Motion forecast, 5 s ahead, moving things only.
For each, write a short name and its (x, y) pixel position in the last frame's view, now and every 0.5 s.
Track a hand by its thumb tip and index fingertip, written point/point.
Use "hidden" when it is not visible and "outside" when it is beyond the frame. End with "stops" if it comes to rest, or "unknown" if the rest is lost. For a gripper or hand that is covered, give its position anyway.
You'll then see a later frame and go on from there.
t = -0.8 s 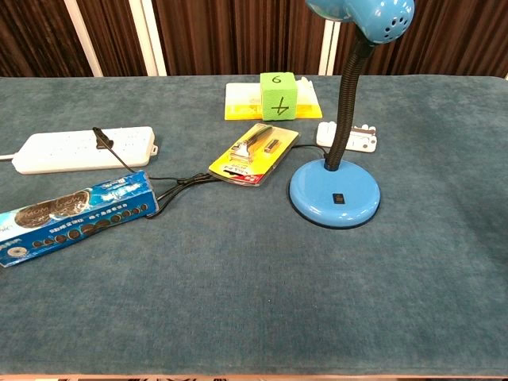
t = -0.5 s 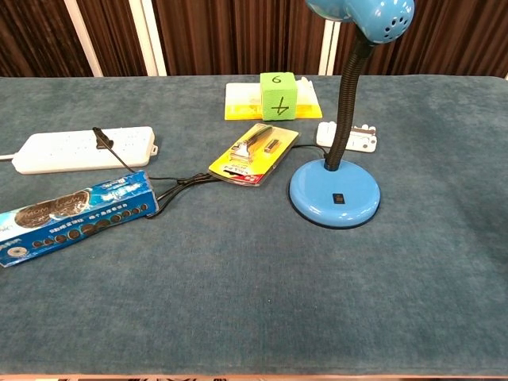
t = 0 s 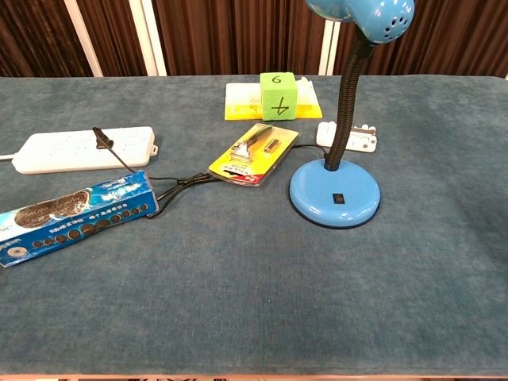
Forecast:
robot hand: outside outside outside (423, 187)/(383, 154) (367, 211)/(328, 184) (368, 218)/(329, 192) (374, 217)/(334, 194) (376, 222)/(335, 197) (376, 228)/(335, 198) (372, 231)/(334, 200) (387, 202)/(352, 170)

